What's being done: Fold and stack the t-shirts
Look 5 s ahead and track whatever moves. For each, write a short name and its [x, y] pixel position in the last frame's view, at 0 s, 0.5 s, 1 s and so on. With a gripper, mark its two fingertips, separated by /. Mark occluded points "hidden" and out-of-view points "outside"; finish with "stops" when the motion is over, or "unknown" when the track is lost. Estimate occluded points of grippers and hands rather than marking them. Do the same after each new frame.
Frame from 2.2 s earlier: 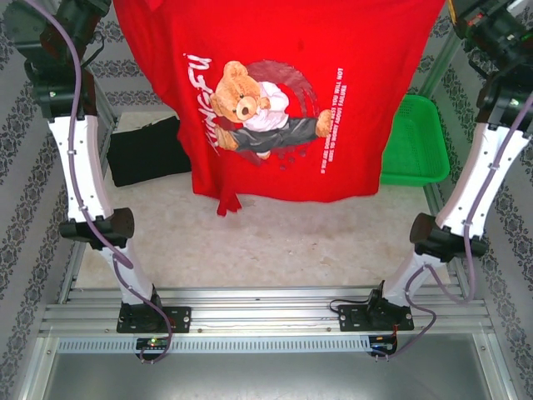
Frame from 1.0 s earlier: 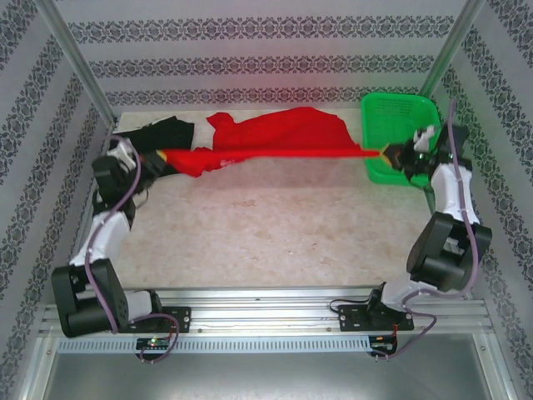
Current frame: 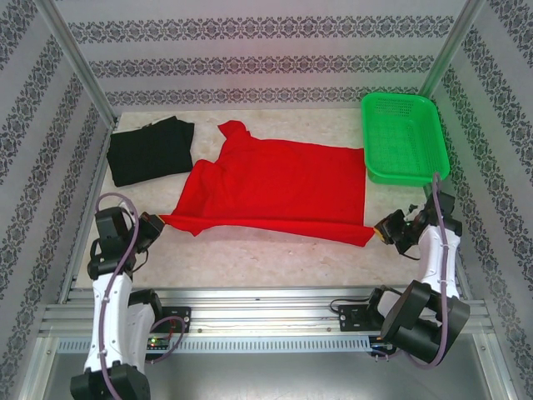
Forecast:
robot's left gripper: [160, 221]/[160, 220] [158, 201]/[159, 201] [165, 187]/[165, 187] [174, 183]/[174, 182] [174, 184]/[175, 184] [173, 188]/[173, 188] [174, 187]/[174, 187] [176, 187]/[176, 186] [159, 167]/[182, 152] [161, 204]/[183, 188] [173, 180]/[194, 168]
robot's right gripper: [376, 230]/[376, 230] [366, 233]/[366, 233] [366, 228]/[366, 228] [368, 223]/[368, 223] [367, 219]/[367, 219] [366, 214]/[366, 214] [366, 211]/[366, 211] [366, 206]/[367, 206] [369, 188]/[381, 198] [361, 211]/[371, 220] [349, 199]/[359, 206]

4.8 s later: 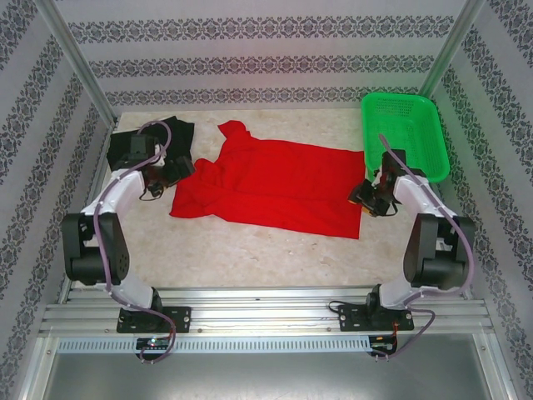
green plastic basket: [404, 138] [404, 138] [404, 137] [403, 136] [400, 134] [399, 133] [397, 134] stops
robot's left gripper: [168, 185]/[190, 171] [170, 181]/[191, 169] [172, 190]/[191, 179] [178, 182]/[188, 174] [184, 178]/[184, 178] [184, 173]/[184, 173] [184, 170]/[184, 170] [183, 167]/[183, 167] [187, 164]/[187, 164] [194, 155]/[194, 155] [191, 160]/[204, 151]
robot's right gripper: [352, 201]/[362, 209] [350, 197]/[360, 204] [349, 197]/[359, 204] [350, 198]/[360, 204] [345, 201]/[354, 206] [349, 201]/[356, 204] [353, 201]/[353, 201] [362, 192]/[362, 192] [367, 200]/[368, 200] [368, 200]/[368, 200] [364, 197]/[374, 200]

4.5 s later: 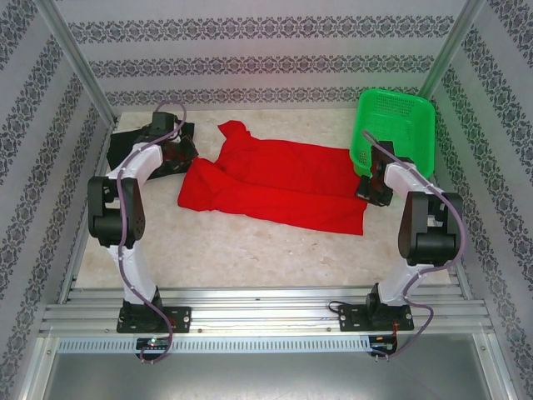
red t-shirt: [277, 181] [277, 181] [277, 181] [277, 181] [277, 181] [275, 183] [272, 188] [270, 195] [269, 196] [268, 197] [269, 202]
robot's left gripper: [194, 155]/[194, 155] [191, 160]/[205, 151] [175, 164]/[195, 149] [176, 212]/[191, 198] [185, 201]/[189, 196] [180, 195]/[180, 194] [170, 223]/[171, 223] [168, 245]/[168, 244] stops
robot's right gripper: [368, 200]/[368, 200] [364, 197]/[374, 200] [360, 208]/[376, 218] [351, 227]/[366, 238] [351, 229]/[365, 239] [361, 238]/[361, 238] [366, 237]/[367, 237] [371, 247]/[371, 248] [362, 240]/[371, 248] [359, 238]/[364, 243] [364, 242]/[364, 242]

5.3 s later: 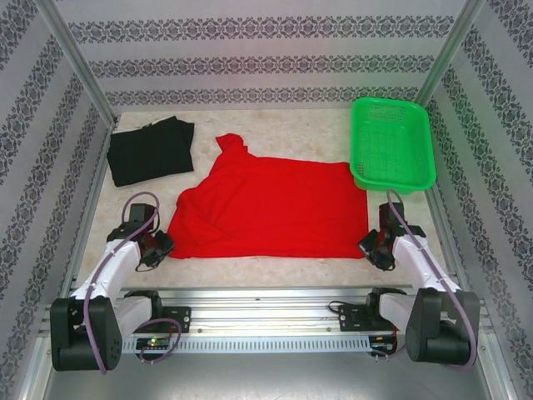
robot's left gripper: [165, 253]/[169, 250] [153, 221]/[172, 208] [187, 245]/[205, 236] [201, 239]/[212, 232] [208, 232]/[208, 232] [211, 210]/[212, 210] [211, 212]/[211, 212] [218, 192]/[218, 192] [220, 187]/[220, 187] [219, 187]/[220, 186] [221, 179]/[221, 179]
robot's right gripper: [367, 255]/[367, 255] [363, 242]/[376, 256] [348, 218]/[370, 234] [343, 210]/[366, 221] [343, 211]/[367, 220] [344, 214]/[367, 222] [346, 215]/[367, 222] [351, 217]/[363, 221] [356, 216]/[358, 217] [365, 205]/[365, 205] [371, 212]/[371, 212]

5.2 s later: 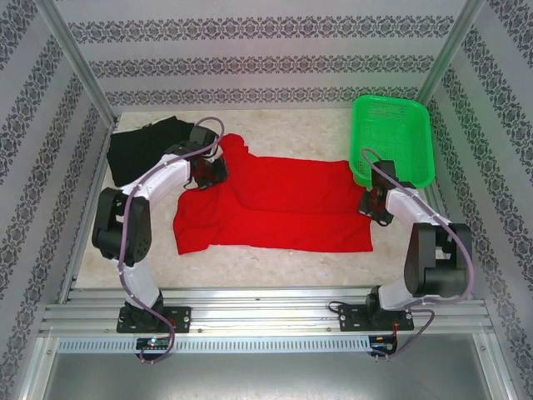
red t-shirt: [273, 202] [273, 202] [273, 202] [272, 202] [269, 202] [265, 202] [263, 203] [260, 207] [255, 212] [253, 213] [257, 208]
green plastic basket: [391, 142] [391, 142] [391, 142] [391, 142] [391, 142] [390, 143] [388, 143] [384, 145] [381, 147] [380, 148] [385, 136]
robot's left gripper: [223, 179]/[223, 179] [213, 169]/[236, 159] [176, 231]/[197, 217] [184, 242]/[190, 237] [171, 235]/[172, 234] [157, 229]/[171, 222] [163, 230]/[179, 218] [168, 239]/[179, 227] [152, 259]/[164, 243] [146, 205]/[167, 187] [188, 171]/[210, 160]
robot's right gripper: [370, 212]/[372, 213] [365, 199]/[383, 207] [349, 221]/[372, 232] [346, 225]/[369, 237] [349, 232]/[372, 245] [348, 227]/[371, 239] [322, 214]/[345, 223] [312, 219]/[334, 225] [306, 230]/[329, 234] [317, 190]/[341, 197] [316, 168]/[338, 174]

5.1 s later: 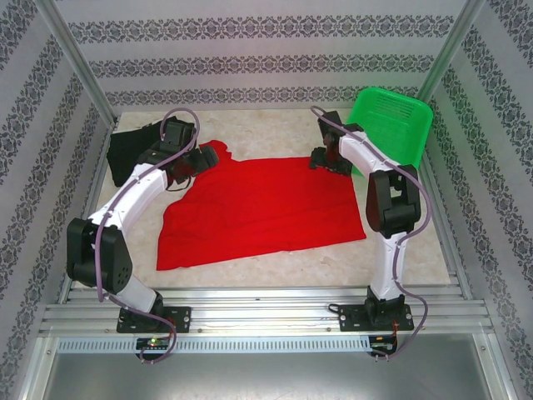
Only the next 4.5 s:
red t-shirt: [258, 207] [258, 207] [248, 210] [240, 212] stops
robot's left gripper: [189, 171]/[211, 159] [191, 222]/[212, 210] [161, 239]/[180, 225] [150, 235]/[169, 219] [152, 179]/[175, 163] [182, 160]/[206, 149] [187, 149]/[211, 141] [193, 148]/[214, 140] [189, 145]/[206, 137] [189, 147]/[202, 141]
robot's right gripper: [318, 167]/[341, 172] [328, 170]/[351, 173] [313, 195]/[335, 199] [323, 176]/[345, 182] [314, 160]/[333, 166] [317, 163]/[333, 167] [322, 166]/[333, 167] [324, 167]/[327, 168] [322, 170]/[322, 170] [320, 170]/[321, 170]

